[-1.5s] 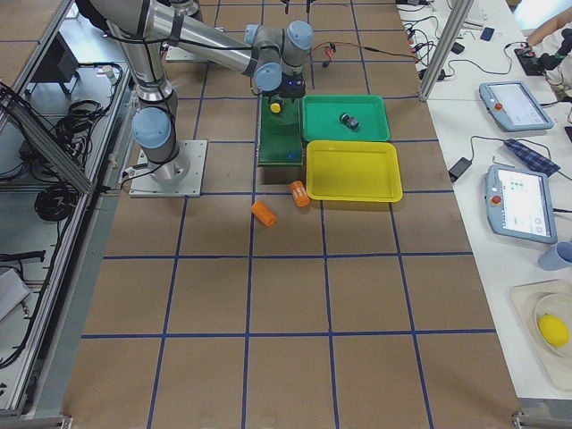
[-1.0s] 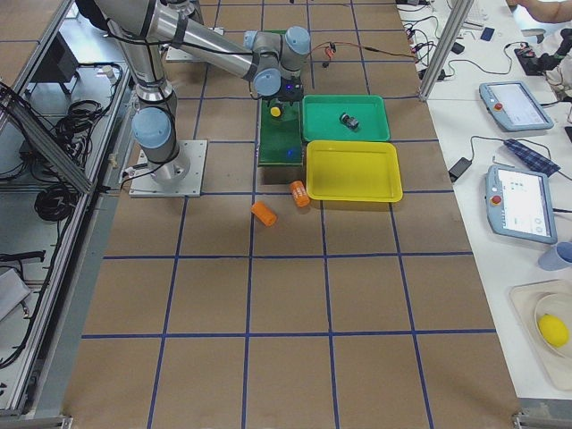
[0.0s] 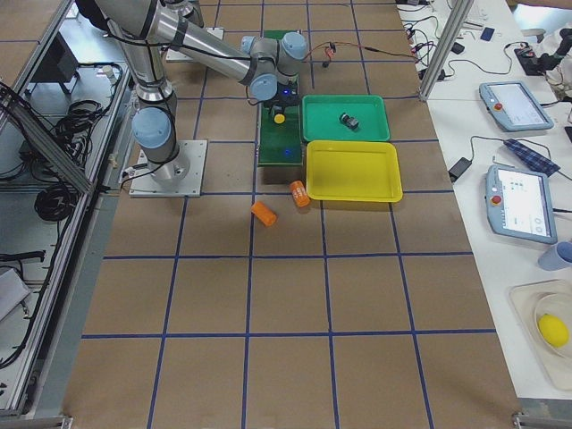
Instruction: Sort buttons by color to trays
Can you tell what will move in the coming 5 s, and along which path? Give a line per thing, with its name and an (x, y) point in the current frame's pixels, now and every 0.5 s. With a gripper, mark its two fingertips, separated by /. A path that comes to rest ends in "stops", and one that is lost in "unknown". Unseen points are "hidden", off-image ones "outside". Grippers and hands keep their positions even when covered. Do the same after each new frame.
yellow push button: (279, 114) (297, 115) (316, 117) (342, 134) (341, 143) (337, 150) (334, 157) stops
green push button: hidden hidden hidden hidden hidden hidden (280, 101) (280, 104) (280, 108) (280, 112) (280, 115)
robot's right gripper: (283, 113)/(268, 114) (289, 116)/(282, 117) (315, 116)/(308, 119) (341, 134)/(333, 137) (345, 137)/(333, 142) (341, 128)/(320, 135) (311, 111)/(289, 113) (295, 104)/(271, 105) (298, 101)/(275, 102) (300, 108)/(277, 109) (301, 114)/(279, 115)

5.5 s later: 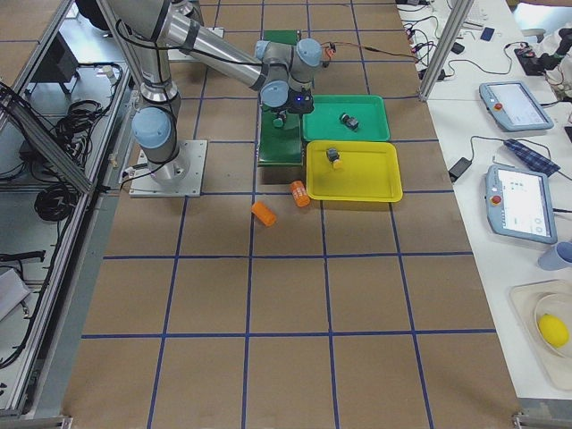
green push button: (280, 119) (280, 121) (281, 123) (288, 122) (298, 120) (309, 118) (326, 116) stops
yellow push button: hidden hidden hidden hidden hidden (274, 103) (274, 106) (274, 109) (274, 113) (274, 116) (274, 119)
robot's right gripper: (300, 119)/(278, 119) (298, 117)/(276, 117) (291, 120)/(270, 120) (289, 126)/(268, 127) (291, 127)/(281, 127) (318, 116)/(308, 118) (333, 114)/(321, 117) (336, 105)/(315, 112) (307, 102)/(285, 103) (297, 112)/(275, 112) (295, 116)/(273, 116)

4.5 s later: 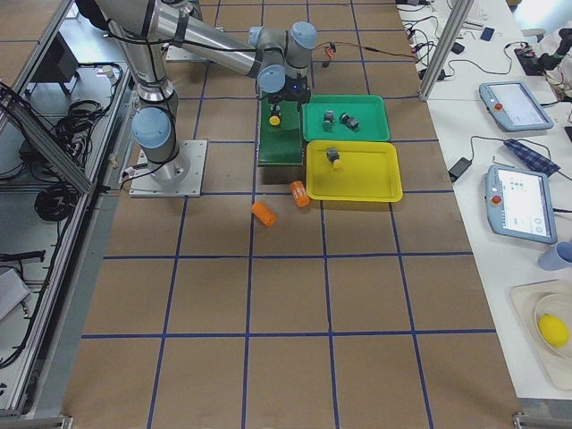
yellow push button: (274, 116) (274, 119) (274, 123) (275, 127) (286, 126) (302, 130) (332, 150) (343, 159) (350, 165) (356, 171) (358, 173)
robot's right gripper: (297, 112)/(275, 112) (295, 116)/(273, 116) (290, 120)/(269, 120) (285, 128)/(268, 128) (287, 127)/(277, 128) (306, 129)/(296, 131) (340, 153)/(331, 157) (356, 150)/(338, 159) (338, 105)/(319, 117) (302, 71)/(293, 86) (293, 68)/(290, 84)

